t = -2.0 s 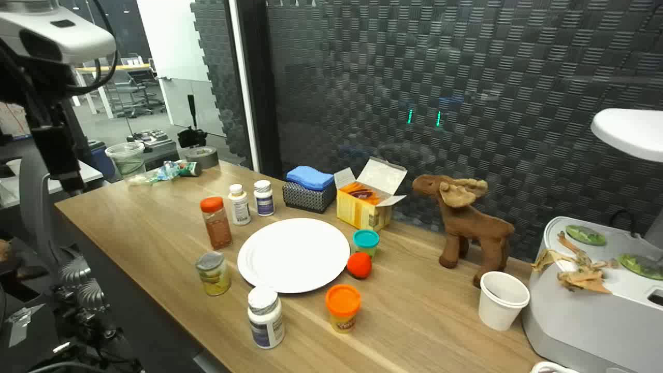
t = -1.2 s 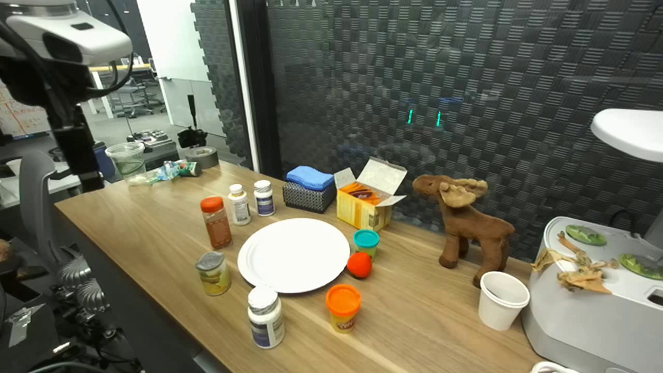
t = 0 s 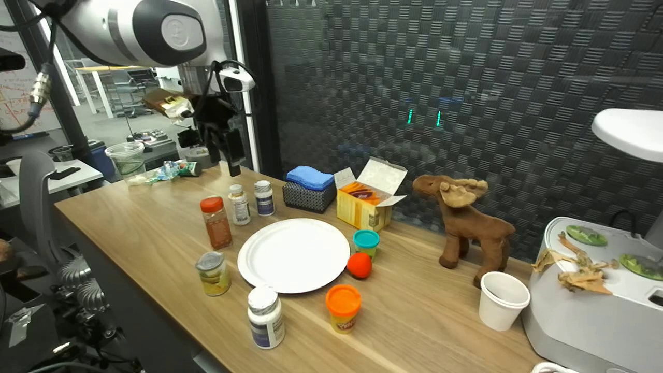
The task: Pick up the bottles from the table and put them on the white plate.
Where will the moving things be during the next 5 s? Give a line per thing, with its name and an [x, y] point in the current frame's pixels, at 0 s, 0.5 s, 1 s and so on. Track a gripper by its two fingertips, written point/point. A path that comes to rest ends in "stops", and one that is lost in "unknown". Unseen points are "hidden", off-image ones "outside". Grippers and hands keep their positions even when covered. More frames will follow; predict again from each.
small white bottle with purple label: [264, 198] [264, 198] [264, 198] [265, 197] [273, 193] [288, 188] [296, 227] [309, 231] [316, 226] stops
gripper: [235, 174]/[217, 162] [249, 188]/[231, 176] [270, 189]/[253, 177] [268, 192]/[259, 185] [276, 177]/[268, 172] [293, 179]/[286, 172] [300, 220]/[294, 211] [313, 225]/[308, 215] [320, 220]/[315, 210] [322, 224]/[318, 213] [320, 209]/[310, 192]

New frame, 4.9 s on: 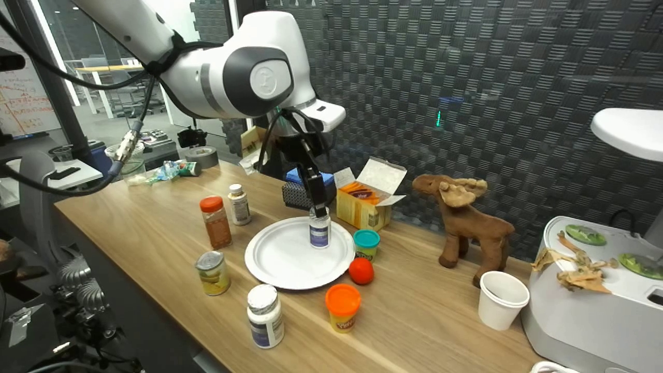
gripper: [321, 216]/[312, 199] [279, 162]/[265, 149] [238, 182]/[219, 170] [237, 191]/[217, 181] [245, 197]/[225, 187] [248, 192]/[240, 187] [243, 180]/[242, 179] [247, 180]/[236, 174] [245, 190]/[225, 179] [243, 197]/[230, 189] [247, 193]/[241, 189]

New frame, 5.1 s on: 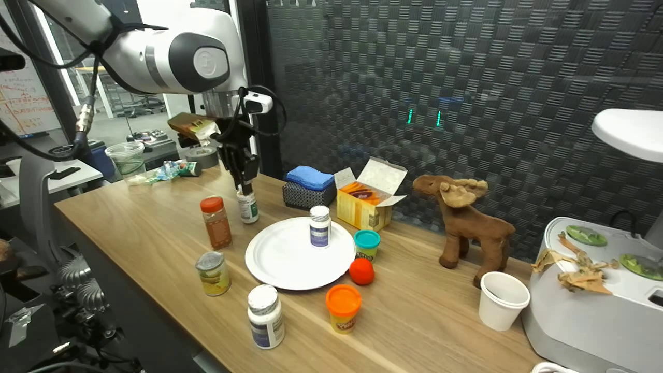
white bottle with green label: [247, 204] [264, 185] [270, 206] [284, 219] [297, 219] stops
gripper: [248, 192]/[241, 189] [264, 172]/[258, 168] [274, 185]/[268, 181] [282, 209]/[277, 204] [301, 204]/[296, 199] [300, 211]/[295, 205] [300, 188]/[289, 174] [247, 160]/[236, 147] [217, 190]/[207, 175] [214, 207]/[204, 191] [214, 215]/[207, 204]

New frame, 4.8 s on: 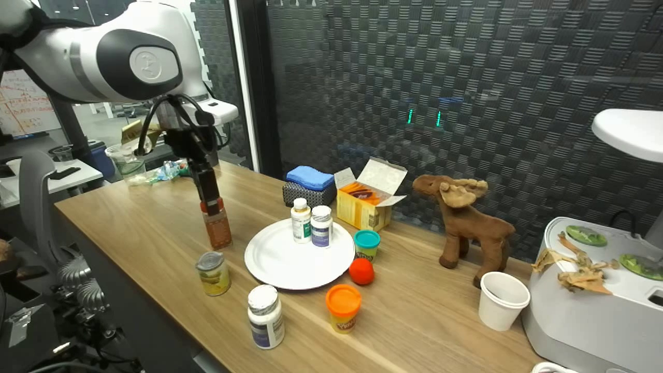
spice jar with red lid: [217, 223] [223, 211] [233, 203] [252, 205] [263, 211] [274, 217] [279, 220] stops
gripper: [214, 212]/[206, 198] [215, 215]/[209, 206] [230, 189]/[224, 180] [249, 203]/[244, 192] [260, 220]/[255, 209] [275, 219]/[267, 208] [275, 217]/[265, 207] [272, 217]/[255, 203] [257, 207]/[240, 189] [220, 251]/[209, 225] [210, 273]/[203, 244]

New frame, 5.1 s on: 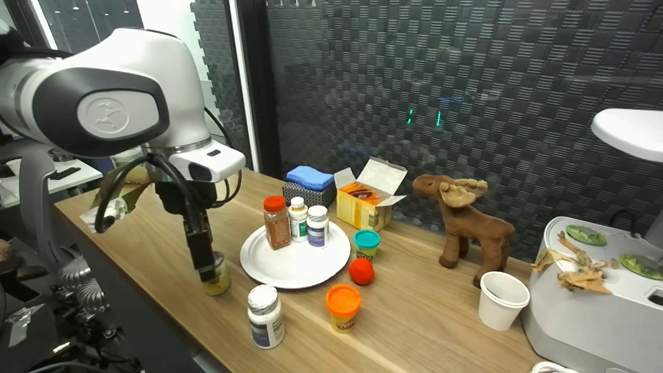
small can with yellow label: [213, 274] [217, 276] [229, 249] [248, 225] [256, 235] [262, 243] stops
gripper: [209, 277]/[203, 247] [215, 281]/[212, 266] [227, 252]/[223, 240] [251, 226]/[243, 217] [262, 242]/[251, 234] [267, 243]/[256, 235] [270, 243]/[248, 227] [275, 217]/[248, 200] [285, 196]/[260, 176] [330, 225]/[310, 196] [358, 237]/[338, 209]

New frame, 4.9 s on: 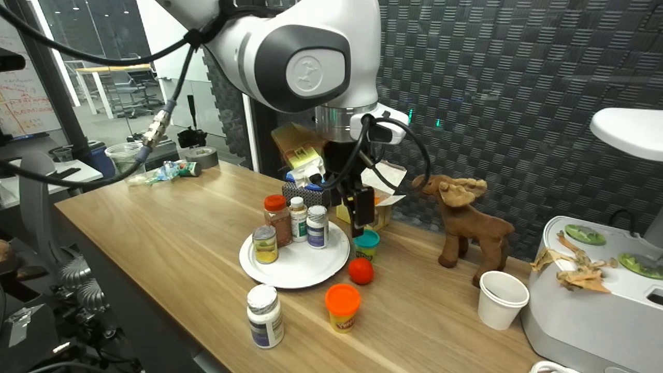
play dough tub with teal lid: [366, 246] [366, 246] [366, 246] [366, 244] [370, 230] [336, 222] [319, 226] [324, 236] [324, 241] [322, 251] [330, 248]
gripper: [356, 235]/[336, 208] [364, 250]/[344, 223] [367, 256]/[349, 232] [366, 253]/[355, 238] [371, 241]/[362, 226] [336, 219]/[335, 204] [302, 230]/[308, 215] [315, 243]/[325, 225] [312, 245]/[325, 227] [310, 256]/[323, 240] [321, 251]/[333, 235]

